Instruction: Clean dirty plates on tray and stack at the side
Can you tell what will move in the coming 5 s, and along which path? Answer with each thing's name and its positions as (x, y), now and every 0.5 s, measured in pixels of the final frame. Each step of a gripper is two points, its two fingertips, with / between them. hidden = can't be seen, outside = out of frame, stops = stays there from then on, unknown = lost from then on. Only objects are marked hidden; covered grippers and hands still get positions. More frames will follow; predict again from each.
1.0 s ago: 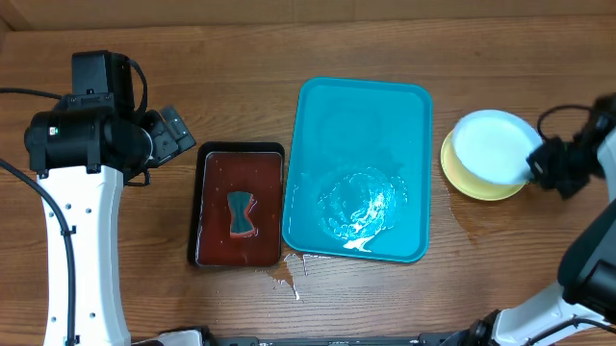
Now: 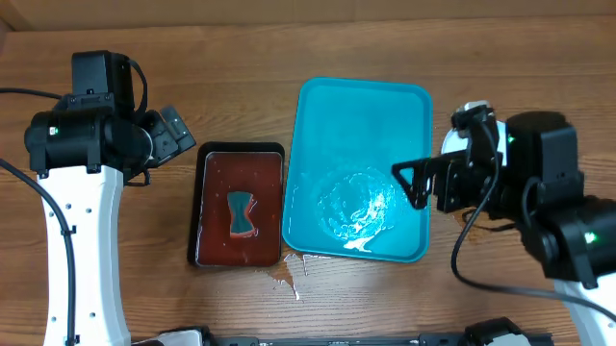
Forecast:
robot's left gripper: (130, 169)/(180, 138) (130, 169)/(180, 138) (130, 169)/(180, 138) (130, 169)/(180, 138) (130, 169)/(180, 138) (130, 169)/(180, 138) (131, 169)/(180, 138) (122, 149)/(177, 118) (120, 168)/(182, 156) (150, 195)/(207, 193) (165, 195)/(219, 196)
robot's right gripper: (396, 169)/(441, 158) (405, 157)/(455, 142) (454, 174)/(514, 163) (443, 198)/(498, 187) (430, 199)/(482, 186) (427, 203)/(477, 191) stops

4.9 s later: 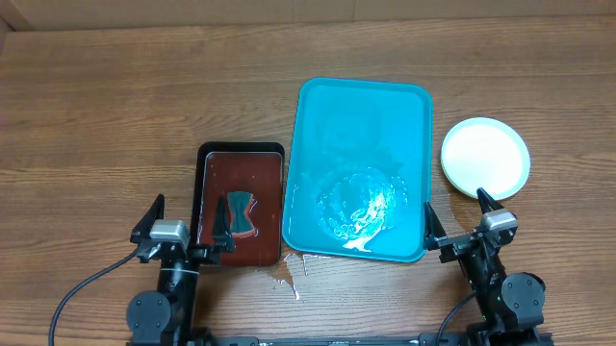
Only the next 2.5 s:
robot's left gripper: (162, 197)/(217, 197) (175, 204)/(226, 204) stops

